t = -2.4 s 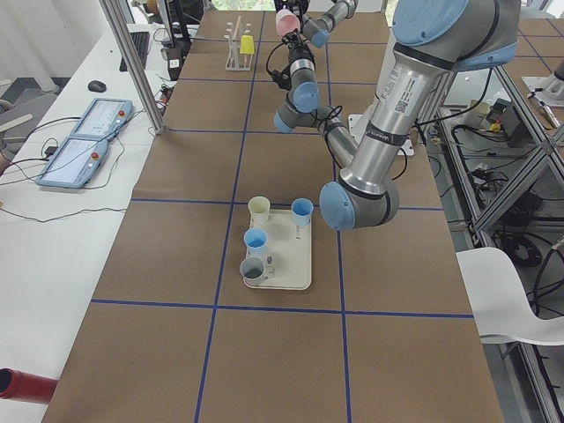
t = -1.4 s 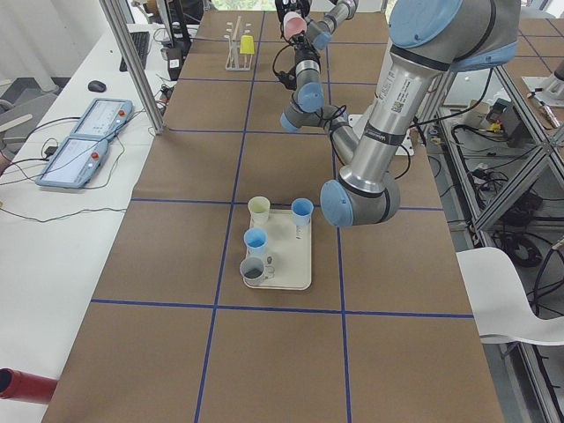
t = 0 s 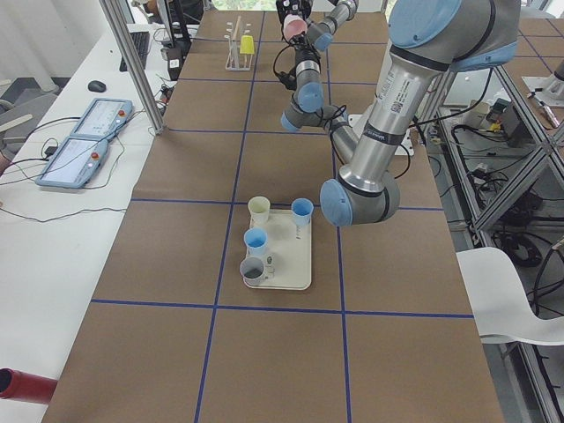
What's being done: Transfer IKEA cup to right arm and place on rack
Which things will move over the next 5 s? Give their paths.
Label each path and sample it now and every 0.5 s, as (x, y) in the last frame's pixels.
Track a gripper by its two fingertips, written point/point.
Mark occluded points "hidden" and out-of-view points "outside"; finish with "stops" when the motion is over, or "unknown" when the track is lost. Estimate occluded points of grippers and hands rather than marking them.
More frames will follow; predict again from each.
pink cup: (294, 26) (294, 25) (284, 29) (269, 33) (262, 23) (254, 13) (250, 13) (249, 17) (247, 22) (246, 25) (246, 27)
robot's left gripper: (303, 34)/(303, 34) (310, 40)/(296, 29) (300, 53)/(284, 37) (277, 84)/(266, 61) (255, 116)/(247, 92) (236, 129)/(231, 104) (230, 136)/(225, 110) stops
robot's right gripper: (295, 16)/(299, 34) (295, 16)/(299, 34) (288, 16)/(290, 33) (270, 26)/(271, 35) (259, 15)/(259, 19) (256, 10)/(254, 8) (255, 13)/(253, 8) (253, 18)/(252, 13) (252, 23)/(252, 17) (251, 26)/(250, 20) (251, 27)/(250, 22)

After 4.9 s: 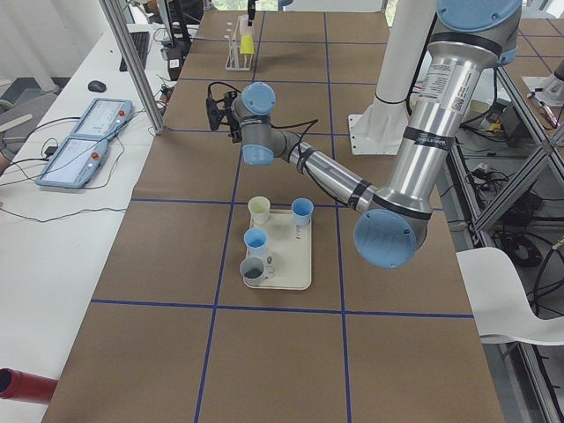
pink cup: (246, 26) (246, 27) (245, 27) (245, 26) (245, 25) (245, 25) (245, 25) (245, 28) (246, 34) (247, 38) (248, 39)
robot's left gripper: (231, 135)/(226, 109) (231, 135)/(226, 109) (231, 134)/(226, 108) (231, 132)/(227, 106) (231, 132)/(227, 106) (232, 132)/(227, 106) (232, 132)/(227, 106) (232, 131)/(228, 105) (232, 130)/(228, 104) (233, 130)/(228, 104) (234, 148)/(233, 122)

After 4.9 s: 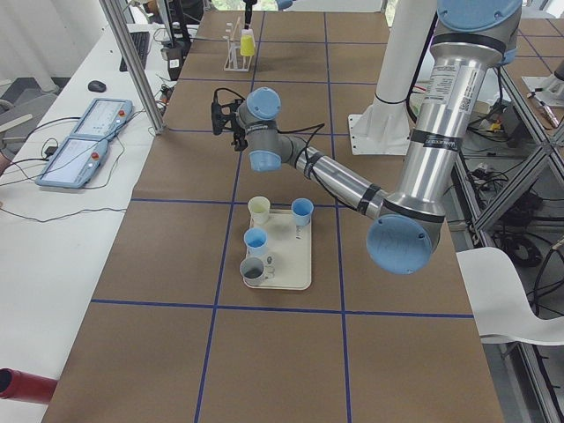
light blue cup: (302, 211) (302, 211) (302, 211) (302, 211) (302, 211) (299, 196) (297, 182) hidden hidden hidden hidden
grey cup: (252, 271) (252, 271) (252, 271) (252, 271) (252, 270) (259, 266) (265, 262) stops
robot's left gripper: (234, 144)/(232, 118) (239, 188)/(243, 164) (258, 224)/(262, 200) (287, 226)/(288, 203) (297, 225)/(298, 204) (301, 220)/(301, 212) (299, 185)/(299, 184) (286, 133)/(286, 132) (286, 88)/(285, 87) (287, 75)/(287, 74) (283, 65)/(283, 65)
robot's right gripper: (248, 30)/(248, 21) (248, 31)/(248, 22) (248, 32)/(248, 24) (249, 31)/(249, 23) (250, 31)/(250, 23) (250, 31)/(250, 24) (246, 30)/(248, 24) (243, 37)/(248, 32) (249, 42)/(254, 40) (254, 38)/(260, 44) (258, 28)/(264, 40)

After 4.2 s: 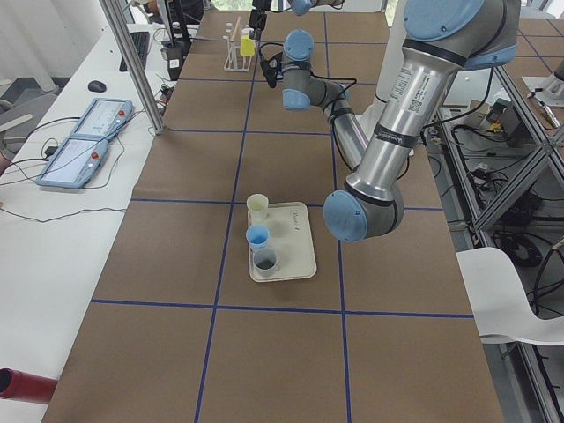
light blue cup: hidden hidden hidden (277, 41) (276, 38) (278, 37) (282, 36) (285, 35) stops
robot's left gripper: (289, 77)/(288, 77) (285, 70)/(284, 69) (283, 62)/(283, 61) (283, 51)/(283, 51) (282, 47)/(281, 47) (285, 47)/(285, 46) (292, 45)/(291, 45) (295, 44)/(294, 43) (296, 43)/(296, 43) (298, 44)/(297, 43) (303, 47)/(292, 40)
robot's right gripper: (252, 40)/(258, 42) (256, 34)/(261, 43) (262, 22)/(267, 36) (269, 13)/(273, 33) (280, 15)/(283, 38) (286, 17)/(290, 41) (287, 17)/(291, 42) (288, 18)/(292, 43) stops

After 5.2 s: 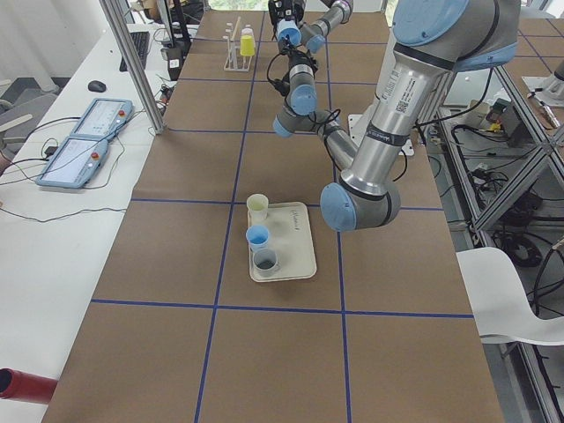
light blue cup: (289, 34) (280, 33) (266, 32) (251, 30) (248, 18) (248, 12) (249, 12) (248, 14) (247, 16) (247, 19) (247, 22)
robot's left gripper: (306, 50)/(289, 38) (296, 54)/(277, 39) (280, 72)/(265, 52) (263, 96)/(253, 72) (244, 123)/(237, 98) (225, 146)/(222, 119) (213, 174)/(214, 148) (204, 192)/(209, 168) (209, 195)/(214, 171) stops
robot's right gripper: (288, 22)/(291, 40) (283, 21)/(286, 39) (267, 29)/(269, 42) (251, 23)/(253, 30) (249, 15)/(249, 15) (251, 9)/(250, 5) (253, 13)/(252, 7) (251, 15)/(250, 9) (250, 17)/(249, 11) stops

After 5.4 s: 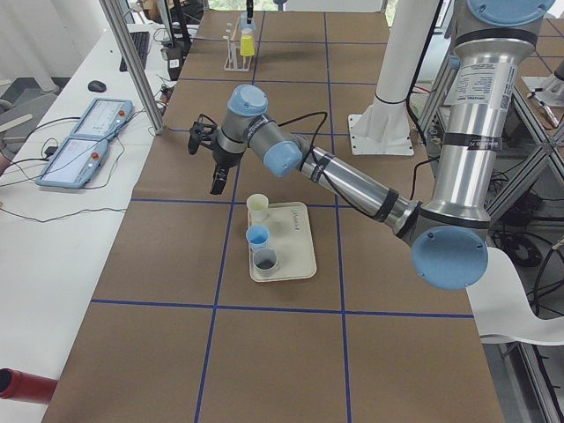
robot's left gripper: (213, 193)/(218, 169) (214, 192)/(219, 168) (214, 192)/(219, 168) (215, 191)/(220, 167) (224, 197)/(230, 174) (238, 224)/(244, 200) (252, 239)/(255, 214) (260, 249)/(261, 223) (258, 275)/(259, 249) (254, 287)/(256, 260) (256, 284)/(259, 259)
robot's right gripper: (250, 25)/(249, 18) (251, 27)/(250, 21) (251, 29)/(250, 22) (250, 30)/(249, 21) (248, 27)/(247, 19) (245, 20)/(244, 13) (244, 20)/(244, 13) (248, 21)/(248, 14) (259, 19)/(258, 12) stops

